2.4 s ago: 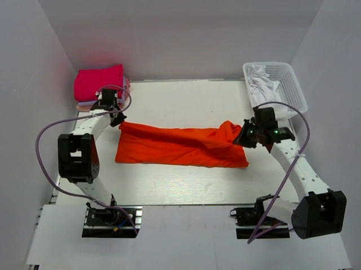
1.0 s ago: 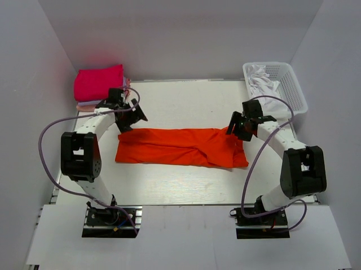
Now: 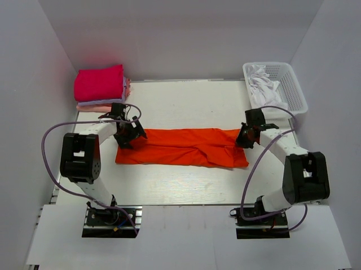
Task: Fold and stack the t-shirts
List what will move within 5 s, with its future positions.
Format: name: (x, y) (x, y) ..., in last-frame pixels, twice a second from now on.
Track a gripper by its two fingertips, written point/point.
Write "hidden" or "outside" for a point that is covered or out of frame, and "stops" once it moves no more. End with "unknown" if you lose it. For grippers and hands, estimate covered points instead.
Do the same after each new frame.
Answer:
orange t-shirt: (183, 147) (183, 147) (183, 147) (179, 147) (170, 145) (162, 144) (167, 141) (178, 138) (189, 134) stops
robot's left gripper: (131, 147)/(145, 138) (129, 134)/(145, 127) (137, 126)/(151, 121) (134, 151)/(148, 144) (135, 172)/(147, 162) (145, 186)/(156, 176) (162, 187)/(175, 178) (195, 184)/(209, 183) (208, 166)/(222, 169) (183, 153)/(201, 157) (147, 165)/(165, 164)
robot's right gripper: (237, 145)/(237, 145) (231, 127)/(247, 133) (212, 130)/(228, 135) (213, 146)/(229, 151) (206, 132)/(220, 136) (179, 105)/(191, 108) (168, 103)/(179, 104) (182, 96)/(192, 98) (191, 90)/(201, 92) (199, 74)/(212, 75) (213, 129)/(227, 132)

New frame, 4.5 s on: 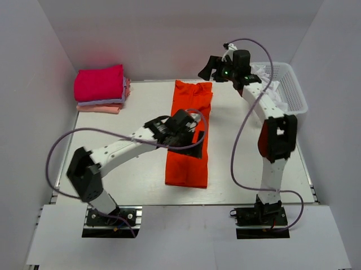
orange t-shirt: (189, 134) (189, 134) (189, 134) (189, 134) (189, 134) (190, 133) (190, 121) (191, 114) stops
robot's left gripper: (183, 153)/(201, 157) (147, 166)/(165, 164) (159, 179)/(175, 177) (161, 182)/(176, 181) (169, 184)/(175, 184) (173, 183)/(173, 183) (184, 148)/(184, 148) (182, 115)/(182, 115) (183, 112)/(183, 112) (180, 107)/(180, 107) (181, 110)/(181, 110)
robot's right gripper: (199, 74)/(212, 75) (213, 130)/(227, 132) (207, 176)/(219, 180) (200, 183)/(212, 187) (198, 185)/(205, 187) (203, 183)/(203, 183) (197, 149)/(197, 149) (200, 115)/(200, 115) (202, 115)/(202, 115) (202, 111)/(202, 111) (204, 110)/(204, 110)

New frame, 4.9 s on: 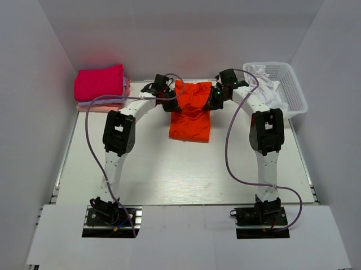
orange t-shirt: (191, 112) (191, 112) (191, 112) (191, 112) (191, 112) (191, 112) (193, 123) stops
robot's left gripper: (181, 111)/(181, 111) (170, 108)/(184, 103) (163, 130)/(177, 127) (169, 135)/(177, 133) (172, 137)/(173, 136) (173, 137)/(173, 137) (170, 139)/(170, 139) (172, 118)/(172, 118) (175, 106)/(175, 106) (173, 105)/(182, 101) (173, 100)/(186, 95)
robot's right gripper: (204, 110)/(204, 110) (200, 102)/(211, 108) (205, 128)/(217, 133) (201, 136)/(212, 141) (202, 137)/(208, 141) (205, 139)/(205, 139) (212, 146)/(212, 146) (214, 127)/(214, 127) (213, 111)/(213, 111) (208, 106)/(213, 109) (204, 94)/(215, 101)

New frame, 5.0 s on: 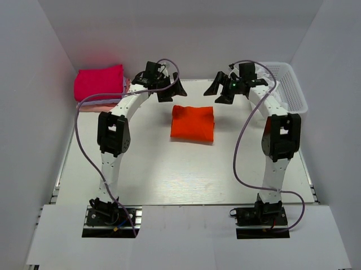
orange t-shirt: (192, 124) (192, 124) (192, 125) (193, 125) (193, 124) (193, 125) (193, 126) (193, 126) (194, 126) (189, 122) (179, 112)
robot's left gripper: (174, 100)/(187, 95) (187, 106)/(197, 101) (183, 118)/(193, 112) (179, 107)/(191, 103) (183, 122)/(194, 119) (181, 135)/(191, 131) (173, 124)/(187, 120) (165, 126)/(179, 122) (169, 128)/(181, 126) (179, 128)/(179, 128) (169, 106)/(169, 106)
robot's right gripper: (204, 95)/(214, 101) (195, 103)/(203, 111) (197, 113)/(205, 121) (199, 104)/(208, 111) (191, 118)/(199, 125) (194, 132)/(200, 139) (200, 126)/(207, 132) (209, 105)/(221, 107) (210, 108)/(223, 112) (211, 111)/(224, 115) (214, 109)/(227, 113)

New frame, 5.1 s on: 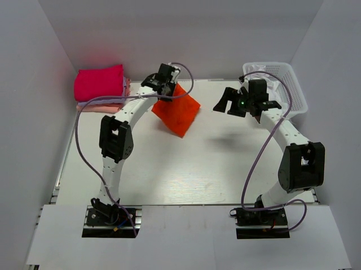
orange t-shirt: (177, 110) (146, 88) (129, 76) (119, 72) (108, 67) (107, 59) (110, 60) (110, 71) (106, 75) (103, 78) (102, 80)
robot's left gripper: (166, 99)/(166, 99) (139, 75)/(139, 75) (116, 61)/(116, 61) (99, 54)/(99, 54) (96, 56)/(96, 56) (96, 50)/(96, 50) (104, 49)/(104, 49) (100, 63)/(100, 63) (87, 68)/(87, 68) (84, 73)/(84, 73) (73, 74)/(89, 70)
robot's right gripper: (214, 109)/(227, 112) (215, 105)/(228, 109) (213, 107)/(226, 110) (210, 103)/(221, 108) (209, 98)/(221, 103) stops

